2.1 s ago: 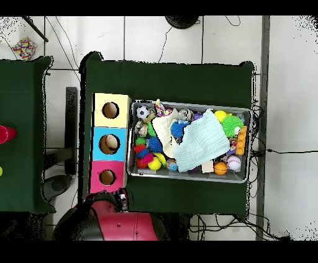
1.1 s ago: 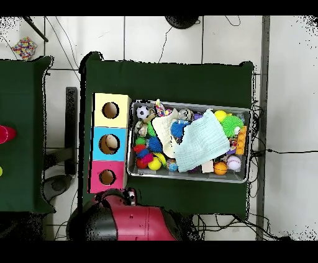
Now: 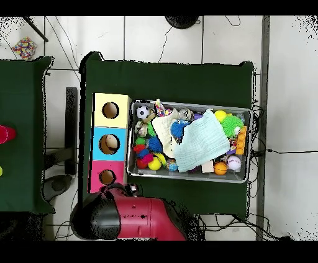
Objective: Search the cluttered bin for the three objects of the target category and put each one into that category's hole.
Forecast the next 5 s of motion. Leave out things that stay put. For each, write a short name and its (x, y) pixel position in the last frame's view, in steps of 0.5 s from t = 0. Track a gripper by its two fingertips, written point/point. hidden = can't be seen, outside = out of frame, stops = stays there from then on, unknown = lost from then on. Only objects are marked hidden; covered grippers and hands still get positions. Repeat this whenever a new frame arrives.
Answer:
gripper: (118, 185)/(130, 183) (123, 182)/(135, 181) (130, 175)/(142, 174) (133, 164)/(145, 163) (139, 158)/(150, 157) (149, 156)/(160, 155) (155, 155)/(166, 154) (158, 153)/(169, 152) (161, 158)/(171, 156) (161, 161)/(171, 160) (157, 162)/(167, 160)

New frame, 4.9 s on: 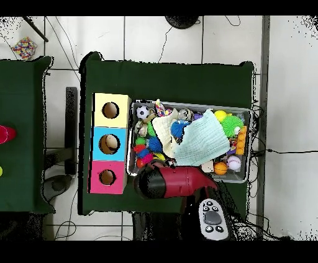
gripper: (157, 163)/(167, 160) (157, 160)/(167, 157) (156, 157)/(166, 154) (146, 153)/(156, 150) (146, 149)/(156, 146) (146, 148)/(155, 146) (153, 147)/(163, 145) (160, 145)/(170, 144) (159, 153)/(168, 151) (156, 158)/(165, 156) (160, 161)/(169, 159)

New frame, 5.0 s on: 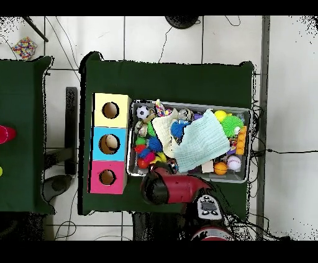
gripper: (160, 161)/(169, 159) (164, 153)/(173, 151) (162, 151)/(171, 149) (158, 152)/(168, 150) (167, 144)/(177, 143) (170, 138)/(180, 137) (180, 136)/(190, 135) (195, 128)/(205, 127) (200, 120)/(210, 120) (189, 122)/(199, 121) (185, 132)/(195, 131)

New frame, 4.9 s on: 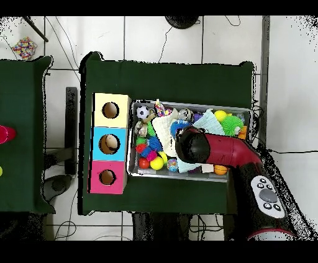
light blue cloth: (202, 142) (202, 142) (201, 143) (196, 143) (191, 143) (177, 145) (159, 147) (149, 147) (147, 150) (149, 150) (152, 151)
gripper: (185, 129)/(195, 129) (183, 138)/(192, 138) (176, 141)/(186, 140) (174, 137)/(174, 137) (171, 136)/(171, 136) (169, 140)/(169, 140) (156, 142)/(156, 142) (142, 146)/(142, 146) (141, 152)/(141, 152) (141, 147)/(141, 147) (143, 146)/(143, 146)

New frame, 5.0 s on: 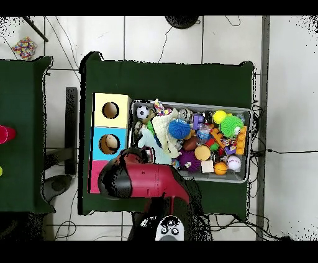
gripper: (143, 146)/(143, 146) (139, 153)/(149, 151) (143, 154)/(153, 152) (154, 148)/(165, 148) (170, 145)/(181, 145) (173, 136)/(184, 137) (183, 128)/(195, 129) (188, 128)/(198, 128) (184, 132)/(194, 131) (178, 133)/(188, 133) (176, 133)/(185, 132)

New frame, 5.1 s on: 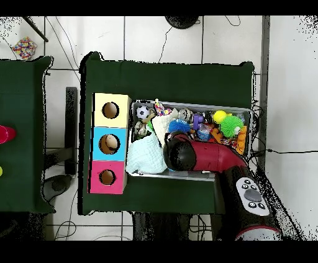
gripper: (174, 133)/(184, 132) (167, 127)/(177, 126) (165, 118)/(175, 117) (166, 112)/(176, 111) (166, 111)/(176, 110) (163, 111)/(173, 110) (162, 114)/(172, 113) (171, 117)/(181, 115) (174, 114)/(184, 112) (181, 113)/(191, 111) (191, 116)/(201, 114)

